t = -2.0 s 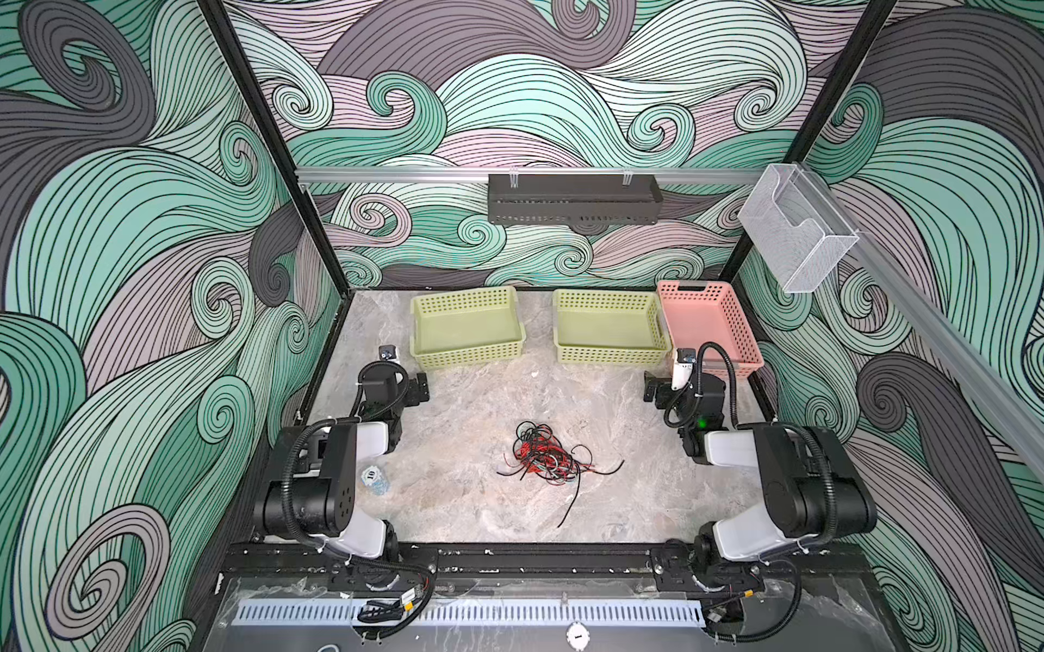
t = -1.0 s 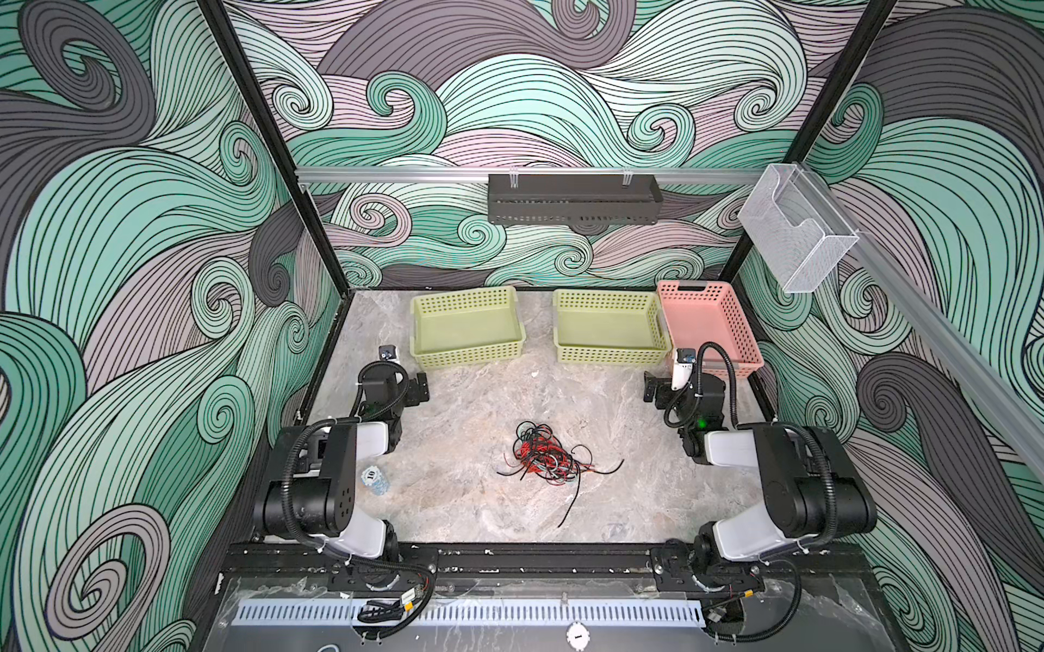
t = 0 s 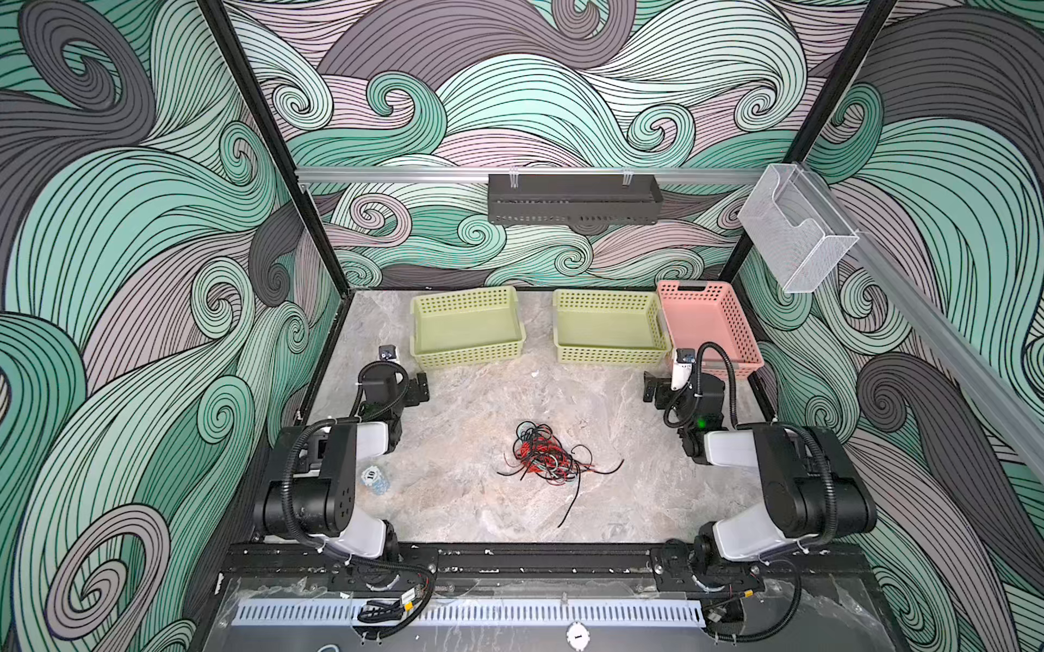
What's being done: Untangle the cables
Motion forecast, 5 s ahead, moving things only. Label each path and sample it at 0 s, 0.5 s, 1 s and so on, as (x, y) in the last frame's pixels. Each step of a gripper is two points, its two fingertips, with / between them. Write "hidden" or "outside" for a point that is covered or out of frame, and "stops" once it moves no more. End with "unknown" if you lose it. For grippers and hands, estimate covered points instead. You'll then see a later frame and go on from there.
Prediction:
black cable: (556, 461) (556, 461) (556, 461) (556, 461) (556, 461) (554, 459) (544, 428) (536, 402) (528, 349) (524, 306) (561, 284)
black cable: (550, 453) (550, 453) (550, 453) (550, 453) (550, 453) (550, 453) (542, 436) stops
red cable: (543, 456) (543, 456) (543, 456) (543, 456) (543, 456) (542, 455) (536, 439) (535, 432) stops
red cable: (543, 456) (543, 456) (543, 456) (543, 456) (543, 456) (542, 455) (535, 440) (533, 434) stops
left gripper: (424, 375)/(426, 398) (424, 375)/(426, 398) (422, 372)/(424, 392) (425, 400)/(429, 409) (450, 425)/(456, 433) (468, 428)/(477, 440) (472, 402)/(482, 415) (471, 398)/(481, 412) (471, 398)/(481, 411) (473, 378)/(485, 388) (452, 409)/(458, 425)
right gripper: (648, 375)/(646, 399) (648, 375)/(646, 399) (636, 371)/(634, 392) (596, 412)/(596, 425) (558, 438)/(564, 457) (539, 448)/(546, 460) (542, 403)/(546, 410) (534, 374)/(538, 379) (532, 305)/(535, 311) (527, 290)/(530, 297) (564, 272)/(568, 279)

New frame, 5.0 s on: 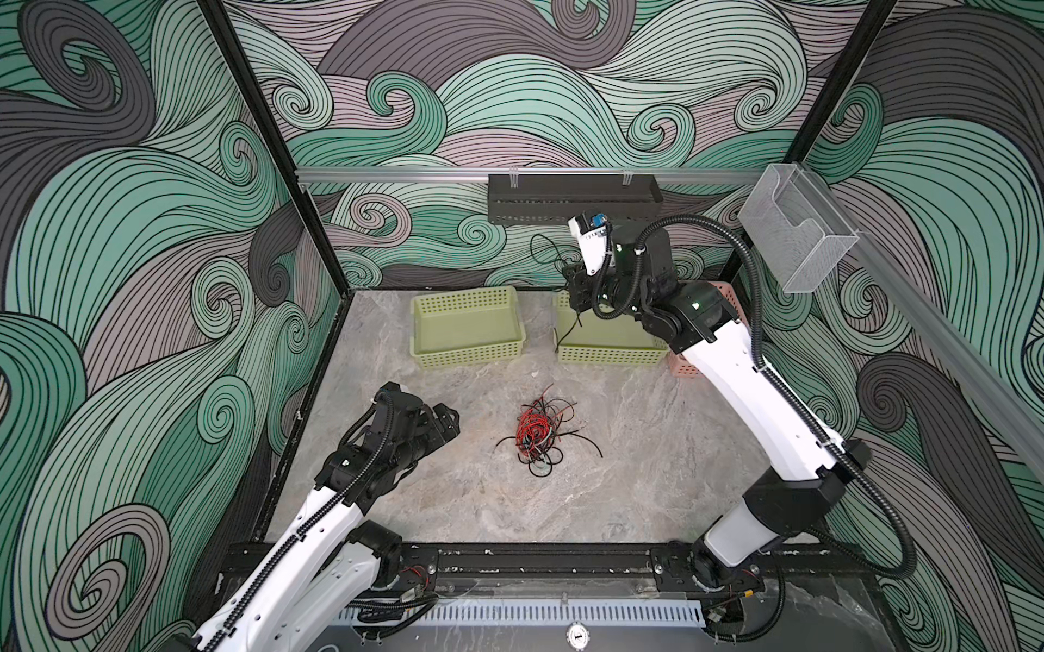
black cable: (561, 284) (602, 277) (617, 322) stops
left gripper: (452, 409)/(458, 425) (453, 409)/(460, 425) (454, 409)/(460, 422) (486, 421)/(490, 437) (527, 437)/(527, 457) (523, 434)/(523, 454) (518, 429)/(516, 449) (504, 429)/(503, 451) (511, 430)/(509, 452) (521, 436)/(520, 456) (520, 434)/(519, 454)
right gripper: (564, 272)/(568, 279) (594, 269)/(598, 275) (601, 296)/(605, 306) (589, 349)/(595, 365) (564, 424)/(569, 440) (556, 421)/(559, 431) (552, 404)/(555, 411) (543, 411)/(548, 422) (549, 414)/(552, 427) (560, 437)/(564, 449) (567, 438)/(571, 448)

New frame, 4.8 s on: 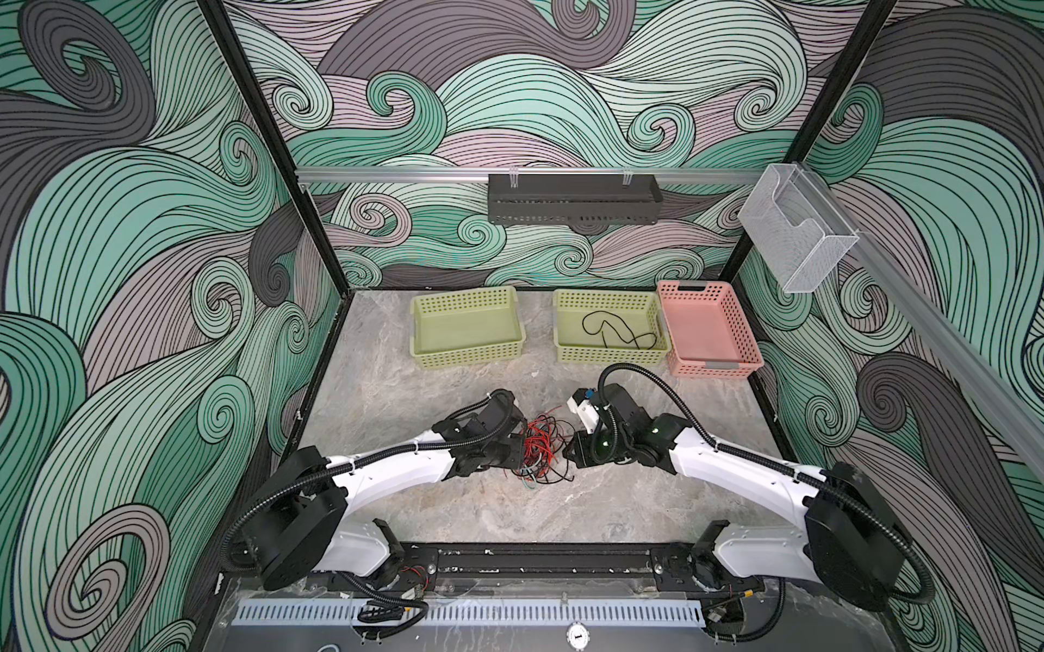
black cable: (542, 456) (540, 452) (540, 441) (530, 437) (524, 443) (523, 444) (515, 440) (511, 438) (508, 403) (514, 323) (515, 311)
black cable: (543, 443) (546, 440) (556, 410) (544, 382) (555, 405) (568, 424) stops
mint green cable: (537, 455) (541, 450) (556, 420) (546, 390) (550, 412) (565, 431) stops
red cable: (538, 443) (539, 442) (554, 424) (540, 402) (544, 417) (559, 430) stops
red cable: (537, 445) (538, 444) (552, 426) (539, 403) (543, 417) (559, 430) stops
left gripper: (525, 438)/(524, 458) (515, 429)/(513, 449) (514, 424)/(513, 437) (513, 422)/(512, 430) (513, 426)/(511, 434) (506, 422)/(504, 429) (470, 421)/(470, 429) (445, 422)/(448, 439) (441, 418)/(446, 444) (461, 407)/(462, 436) (482, 391)/(478, 424)
right gripper: (564, 447)/(569, 458) (570, 428)/(574, 436) (563, 361)/(566, 367) (552, 308)/(553, 314) (592, 349)/(594, 359) (605, 400)/(611, 417) (540, 418)/(549, 434) (499, 416)/(506, 425) (497, 373)/(502, 380) (510, 278)/(514, 284) (517, 269)/(520, 275)

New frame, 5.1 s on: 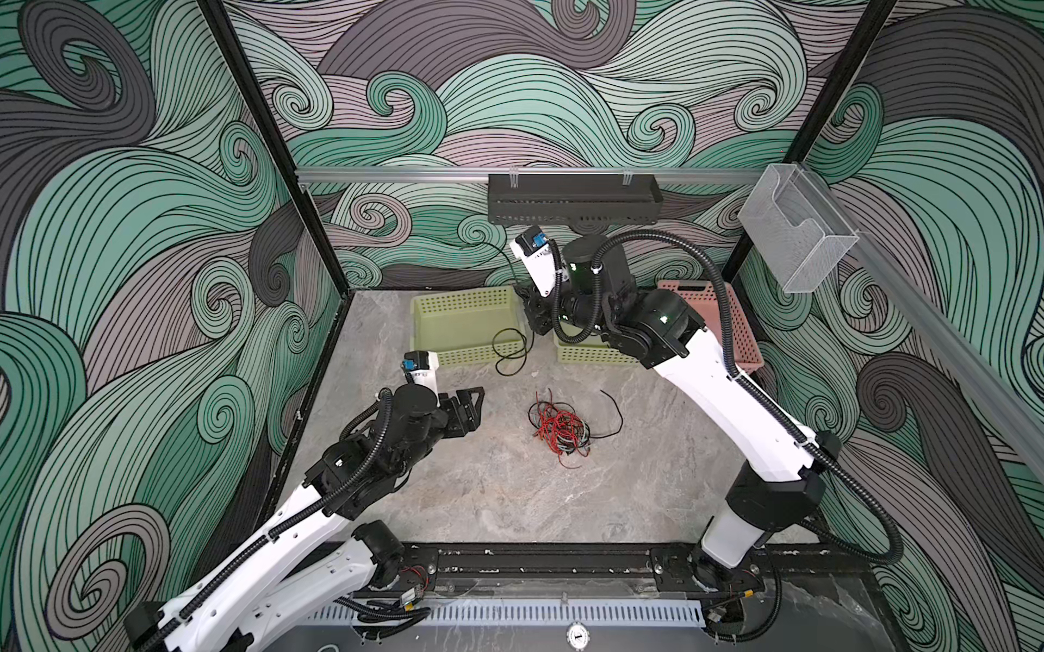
black cable: (512, 323) (587, 306) (592, 323) stops
black cable: (573, 424) (573, 424) (573, 424) (572, 424) (570, 426) (559, 426) (545, 416) (526, 419) (507, 425) (491, 434) (498, 434)
mint green cable: (568, 435) (568, 435) (568, 435) (568, 435) (567, 435) (561, 432) (556, 420) (549, 420) (544, 424) (516, 438) (516, 435)
red cable: (561, 432) (561, 432) (561, 432) (561, 432) (561, 432) (555, 432) (537, 423) (523, 427) (512, 430) (506, 435) (498, 440)
red cable: (559, 430) (559, 430) (559, 430) (559, 430) (559, 431) (551, 432) (523, 422) (499, 424) (477, 427) (470, 437) (481, 438)
left gripper: (483, 388)/(480, 422) (489, 391)/(488, 422) (503, 394)/(501, 425) (539, 406)/(538, 431) (544, 420)/(542, 437) (533, 427)/(533, 437) (501, 427)/(501, 436) (478, 432)/(478, 440) (454, 436)/(455, 444) (457, 442)/(457, 450) (468, 445)/(468, 453)
right gripper: (516, 285)/(519, 292) (589, 266)/(592, 272) (593, 293)/(598, 309) (578, 359)/(584, 375) (574, 418)/(579, 432) (590, 420)/(593, 428) (621, 404)/(623, 412) (637, 411)/(637, 418) (654, 416)/(654, 421) (641, 406)/(643, 424) (543, 422)/(546, 434)

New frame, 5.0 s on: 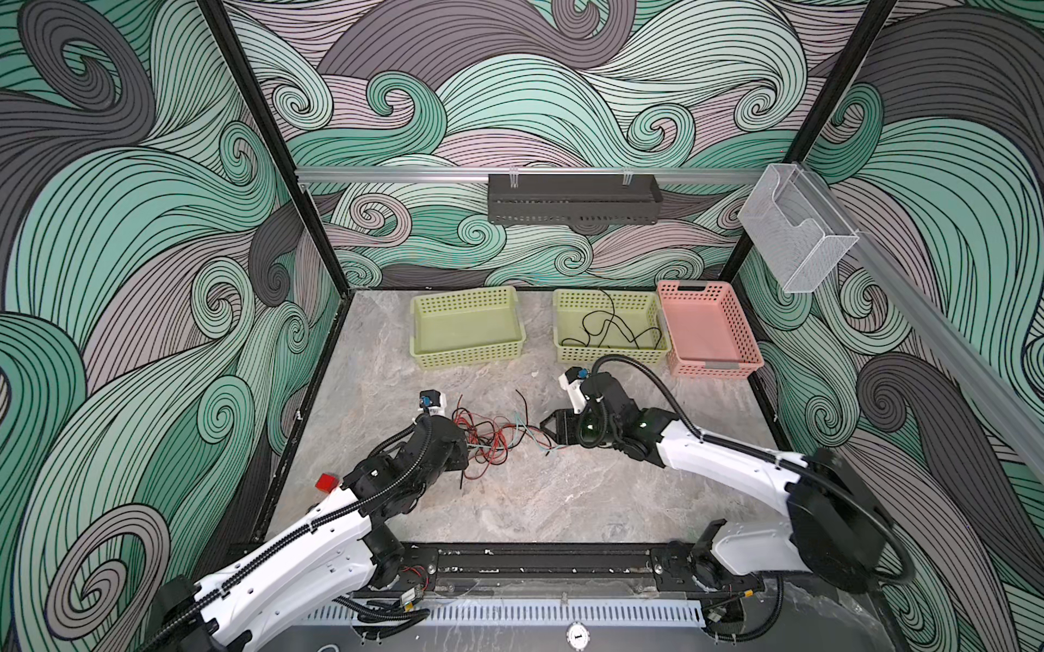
mint green cable: (516, 435) (518, 419) (520, 402) (549, 347) (610, 308) (702, 317) (704, 313) (703, 335) stops
red cable: (498, 440) (495, 438) (493, 435) (512, 429) (523, 426) (521, 427) stops
red cable: (481, 438) (476, 438) (472, 438) (489, 438) (506, 435) stops
left gripper: (468, 445)/(468, 453) (462, 450)/(463, 457) (455, 454)/(457, 461) (475, 448)/(475, 458) (491, 436)/(489, 455) (482, 432)/(481, 461) (478, 434)/(476, 463) (478, 434)/(477, 463) (481, 440)/(480, 463) (488, 440)/(486, 457) (486, 440)/(485, 452)
right gripper: (543, 422)/(546, 434) (543, 399)/(546, 408) (543, 376)/(546, 382) (574, 318)/(577, 323) (623, 288)/(626, 293) (690, 293)/(691, 298) (692, 279)/(696, 287) (670, 318)/(679, 332) (546, 419)/(556, 437) (514, 454)/(520, 467) (524, 438)/(527, 445)

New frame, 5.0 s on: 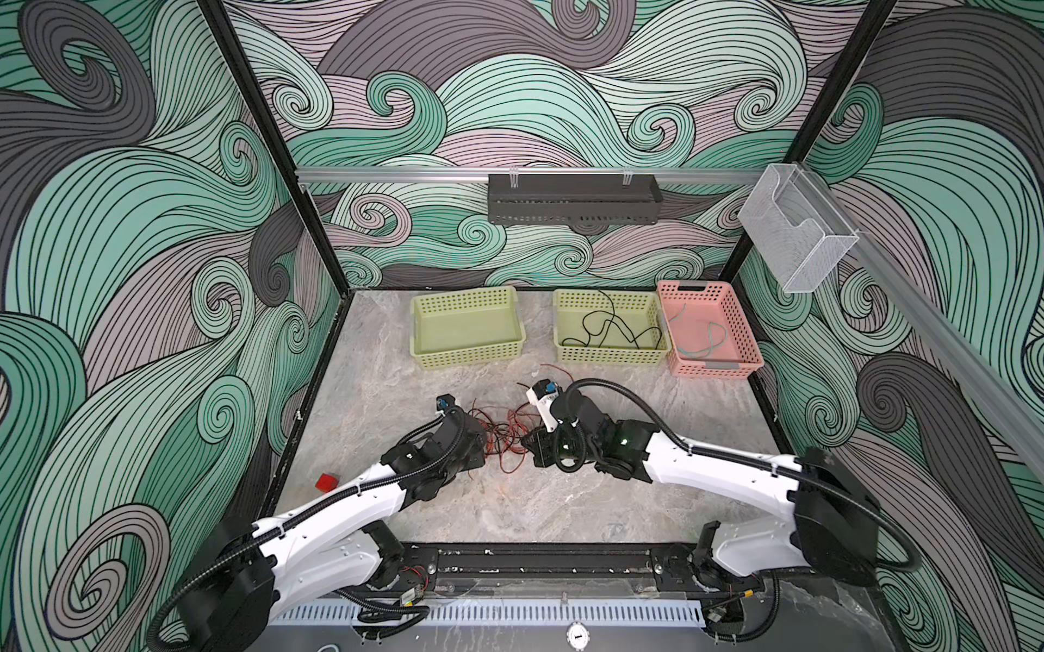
red cable: (514, 427) (529, 406) (560, 371) (597, 316) (626, 249) (627, 232) (564, 252) (516, 254) (499, 218) (497, 227) (496, 239)
left gripper: (486, 440)/(485, 452) (473, 445)/(473, 454) (468, 444)/(468, 452) (469, 440)/(470, 448) (480, 432)/(481, 440) (484, 431)/(484, 447) (471, 434)/(471, 460) (459, 436)/(459, 469) (448, 440)/(446, 474) stops
right gripper: (524, 438)/(527, 445) (581, 378)/(584, 383) (639, 310)/(643, 313) (689, 228)/(694, 228) (721, 134)/(728, 130) (677, 134)/(683, 132) (600, 150)/(604, 153) (543, 156)/(546, 160) (528, 138)/(531, 140) (524, 143)/(527, 145) (520, 150)/(524, 152)

